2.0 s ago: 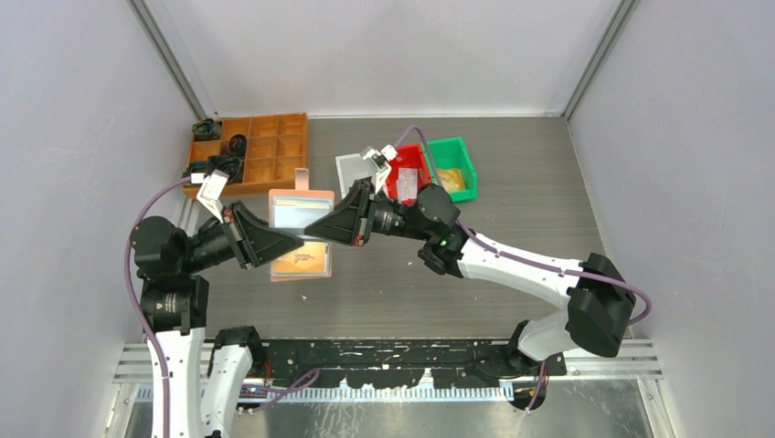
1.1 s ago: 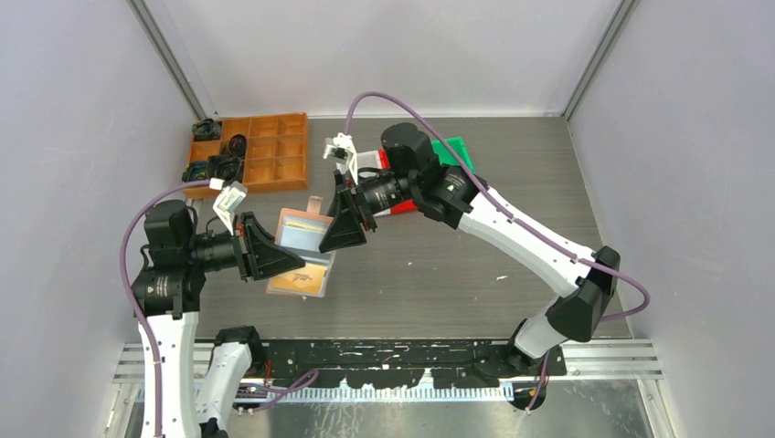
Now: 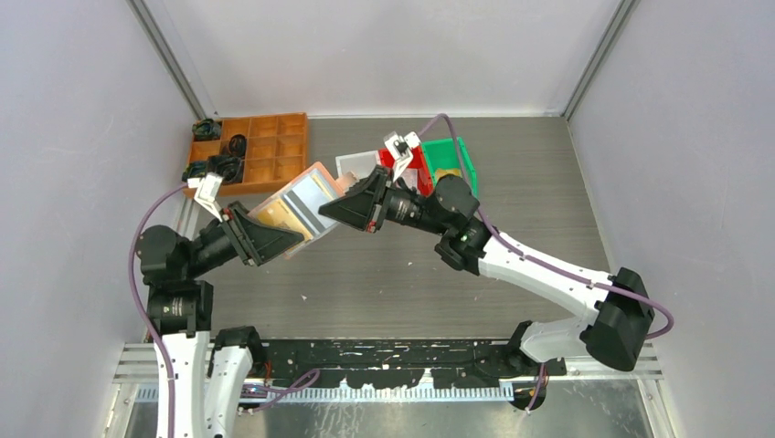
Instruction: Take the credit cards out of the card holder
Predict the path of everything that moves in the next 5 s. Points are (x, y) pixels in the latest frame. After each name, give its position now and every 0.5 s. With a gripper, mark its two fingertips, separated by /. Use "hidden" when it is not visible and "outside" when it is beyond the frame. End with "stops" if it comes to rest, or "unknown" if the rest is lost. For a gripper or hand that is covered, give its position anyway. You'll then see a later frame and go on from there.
orange credit card: (280, 221) (281, 217) (282, 213) (287, 225) (291, 219) (292, 216) (292, 215) (298, 212) (301, 211) stops
robot's left gripper: (299, 227)/(302, 231) (293, 214)/(296, 217) (287, 209)/(290, 210) (289, 223)/(292, 225) (295, 218)/(297, 218) (296, 217)/(298, 217) (296, 216)/(299, 215) (296, 209)/(297, 209) stops
robot's right gripper: (320, 207)/(321, 205) (325, 208)/(327, 207) (328, 206)/(335, 200) (365, 158)/(375, 151) (314, 221)/(321, 225) (304, 217)/(307, 221) (303, 219)/(305, 220) (305, 219)/(306, 220) (306, 217)/(306, 218) (312, 218)/(312, 218) (316, 217)/(316, 217)

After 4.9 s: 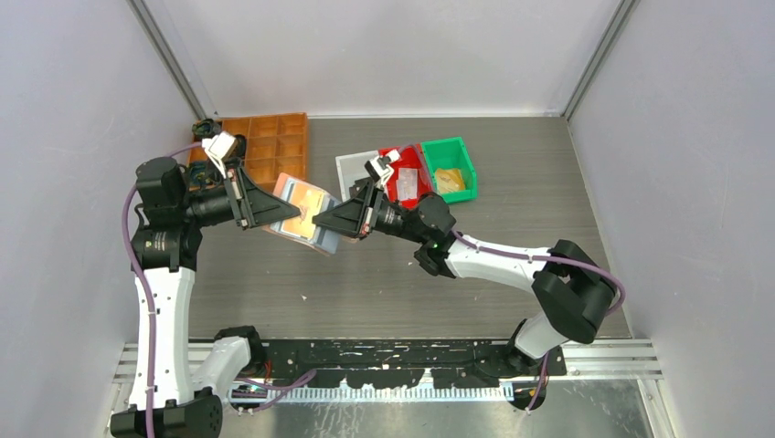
pink card holder with grey pockets: (305, 213) (309, 214) (306, 208) (306, 208) (306, 207) (307, 205) (308, 205) (308, 207) (309, 218) (310, 227) (313, 239)
orange credit card: (306, 213) (308, 213) (306, 209) (306, 209) (311, 209) (313, 209) (319, 210) (371, 181) (436, 160) (451, 170) (451, 182)
robot's left gripper: (299, 209)/(299, 209) (300, 209)/(300, 209) (298, 205)/(298, 205) (297, 205)/(297, 205) (299, 205)/(299, 204) (298, 200)/(298, 199) (297, 198)/(298, 198) (296, 198)/(297, 198) (296, 215)/(297, 215) (298, 222)/(300, 222) (304, 231)/(306, 232)
robot's right gripper: (314, 217)/(314, 217) (318, 218)/(318, 219) (323, 200)/(320, 203) (319, 197)/(318, 197) (326, 202)/(326, 202) (330, 204)/(330, 204) (319, 208)/(318, 208) (367, 191)/(367, 191) (454, 141)/(454, 142) (454, 177)/(455, 178) (438, 175)/(449, 177)

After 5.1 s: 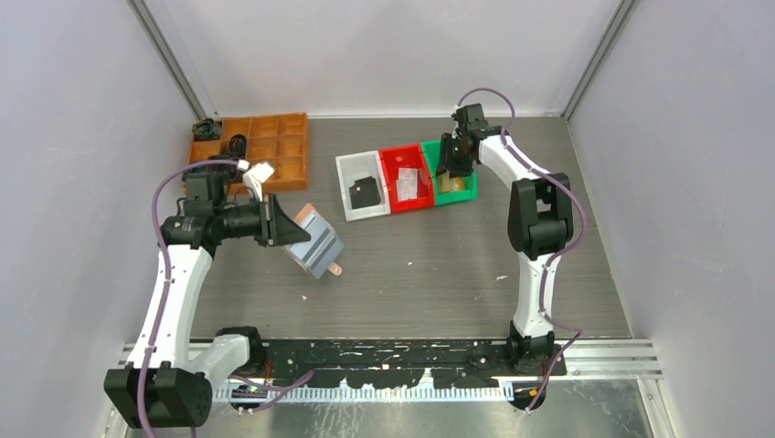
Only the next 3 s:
pink card holder with grey pockets: (314, 241) (330, 265) (323, 261) stops
robot's left gripper: (307, 235)/(309, 235) (332, 256)/(334, 257) (314, 240)/(334, 257) (270, 212)/(297, 227) (262, 230)/(292, 231) (258, 224)/(288, 224) (260, 210)/(292, 211)
robot's right gripper: (436, 175)/(449, 177) (430, 138)/(464, 140) (444, 188)/(476, 194) (476, 202)/(510, 213) (519, 216)/(550, 234) (508, 210)/(539, 224) (508, 207)/(540, 220)

